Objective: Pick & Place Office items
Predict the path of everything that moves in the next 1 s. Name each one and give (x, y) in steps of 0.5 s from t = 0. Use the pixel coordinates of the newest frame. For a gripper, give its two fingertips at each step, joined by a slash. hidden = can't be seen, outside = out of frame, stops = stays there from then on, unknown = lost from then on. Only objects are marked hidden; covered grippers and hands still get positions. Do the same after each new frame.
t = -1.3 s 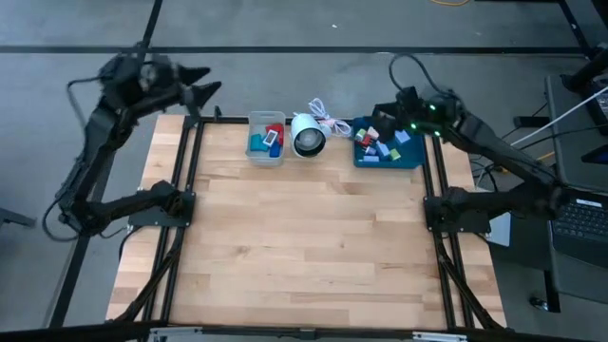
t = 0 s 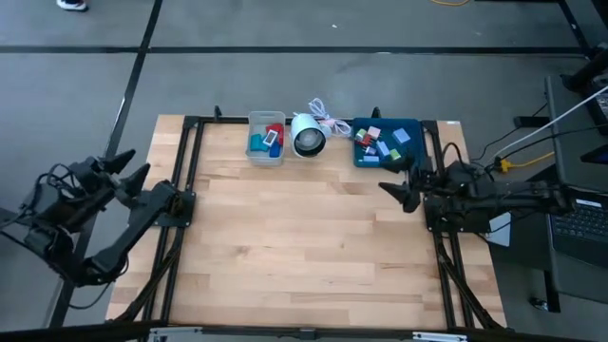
robot's left gripper: (138, 148)/(152, 161) (168, 120)/(183, 131) (194, 121)/(209, 130)

